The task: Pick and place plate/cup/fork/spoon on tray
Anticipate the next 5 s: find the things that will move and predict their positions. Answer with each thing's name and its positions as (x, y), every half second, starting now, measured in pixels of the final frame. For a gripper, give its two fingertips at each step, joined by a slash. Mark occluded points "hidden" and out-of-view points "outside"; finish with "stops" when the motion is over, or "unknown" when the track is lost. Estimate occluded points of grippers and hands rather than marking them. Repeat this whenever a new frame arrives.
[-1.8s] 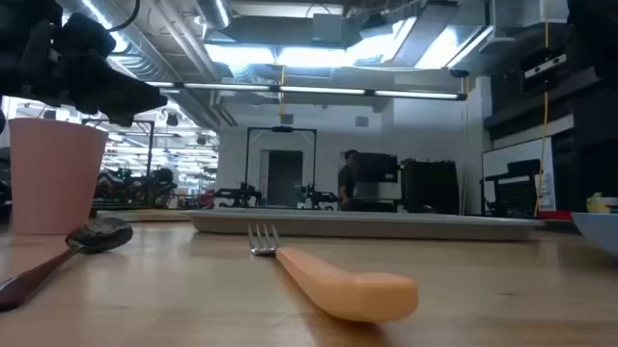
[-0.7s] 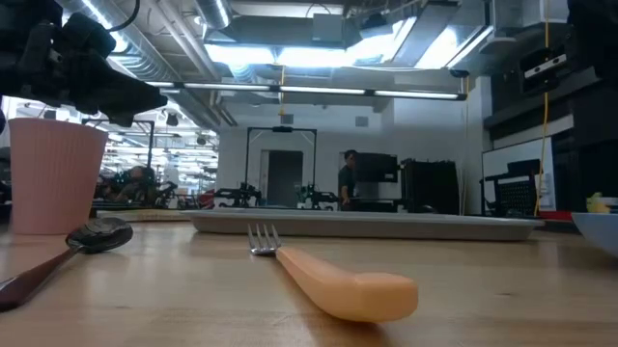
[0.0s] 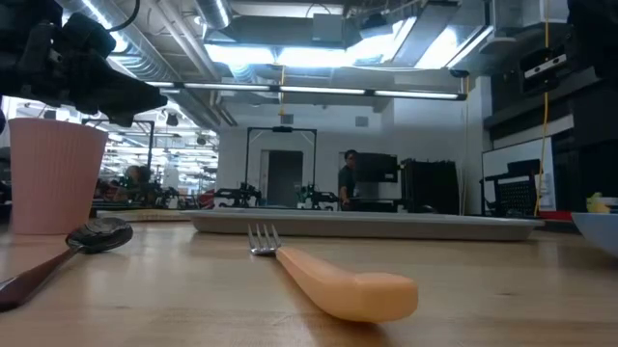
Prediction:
pink ribbed cup: (57, 175) (57, 175) (57, 175) (57, 175) (57, 175) (61, 176) (69, 177) (171, 106) (256, 119) (268, 166) (263, 178)
robot's left gripper: (164, 100)/(157, 94) (168, 99)/(163, 90) (168, 45)/(162, 35) (132, 97)/(126, 88) (89, 133)/(89, 126) (79, 147)/(77, 142) (83, 170)/(82, 170) (171, 108)/(171, 108) (267, 114)/(267, 114) (249, 177)/(249, 177) (248, 177)/(250, 177)
robot's right gripper: (570, 4)/(569, 5) (533, 15)/(532, 16) (488, 46)/(488, 47) (488, 50)/(487, 51) (485, 67)/(485, 67) (485, 73)/(484, 73) (485, 73)/(485, 74) (485, 73)/(485, 74) (485, 68)/(485, 68) (485, 69)/(485, 70) (485, 73)/(485, 74)

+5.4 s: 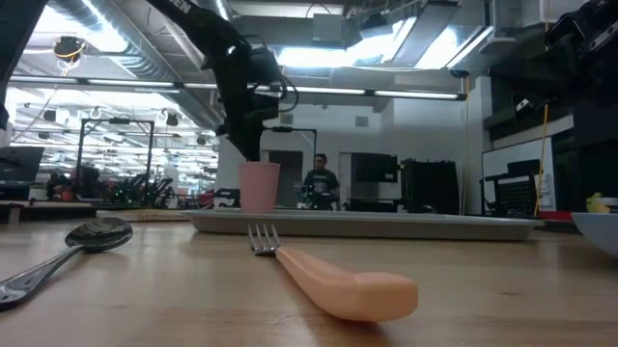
robot's left gripper: (253, 160)/(255, 160) (210, 129)/(212, 128) (127, 121)/(127, 119) (163, 117)/(163, 114) (192, 83)/(192, 79) (189, 82)/(187, 78) (193, 85)/(192, 82) stops
robot's right gripper: (485, 74)/(485, 74) (485, 74)/(485, 75) (485, 74)/(485, 74) outside outside outside outside outside outside/(602, 148) outside outside/(571, 165)

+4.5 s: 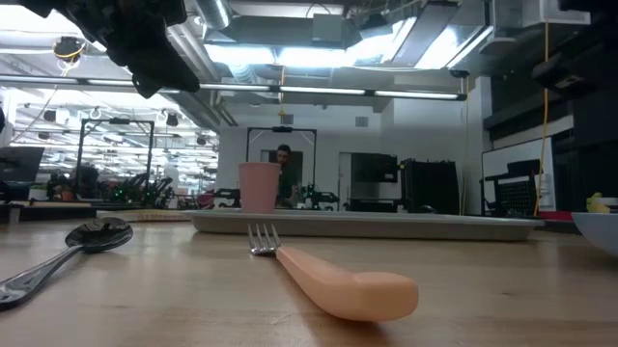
blue plate: (606, 232) (606, 232) (606, 232) (606, 232) (603, 232) (599, 236) (599, 236) (599, 237) (566, 169) (460, 84) (380, 124)
robot's right gripper: outside outside/(571, 165) (613, 191)/(570, 186) outside/(593, 193) outside outside outside outside outside (427, 62)/(427, 63) (418, 122)/(418, 122)

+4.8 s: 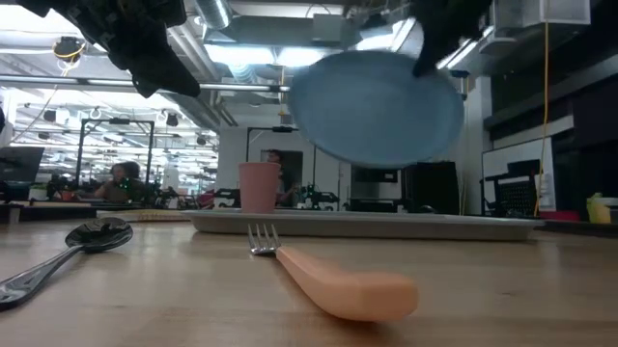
blue plate: (376, 109) (386, 147) (397, 184) (399, 206) (398, 212) stops
robot's right gripper: (411, 75)/(411, 75) (424, 149)/(425, 149) (429, 187)/(430, 188) (428, 187)/(430, 188) (403, 159)/(405, 162) (425, 89)/(421, 95) (428, 151)/(425, 155) (421, 211)/(418, 213) (405, 209)/(403, 209) (422, 145)/(422, 150) (578, 168)/(571, 174)

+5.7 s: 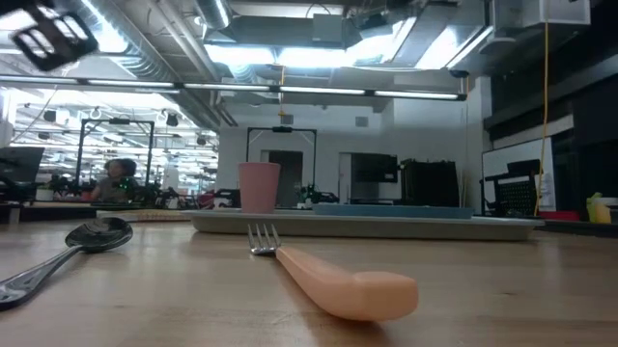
robot's right gripper: outside outside outside (196, 155)/(208, 161) (188, 146)/(201, 153) (195, 136)/(212, 145) (247, 157)/(260, 161) (219, 142)/(235, 148) (73, 30)/(93, 45) (125, 71)/(181, 105) (176, 144)/(253, 178)

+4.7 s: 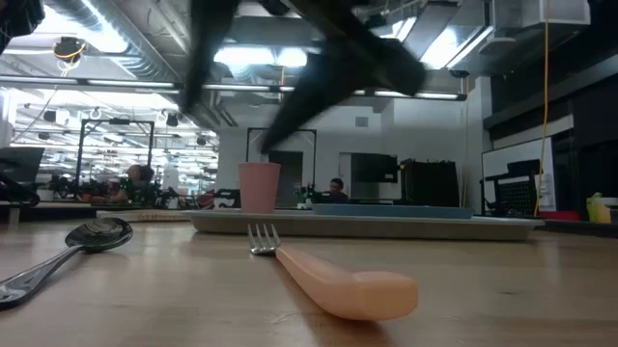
fork with orange handle: (333, 280) (333, 280) (333, 280) (352, 272) (370, 264) (350, 234) (271, 172) hidden hidden hidden hidden
robot's right gripper: (172, 110)/(245, 145) (187, 171)/(262, 200) (241, 253)/(304, 264) (317, 275)/(371, 274) (346, 274)/(368, 272) (272, 199)/(285, 200) (251, 174)/(260, 176) (269, 186)/(276, 187) (272, 197)/(293, 199) (256, 194)/(280, 198) (230, 187)/(251, 194)

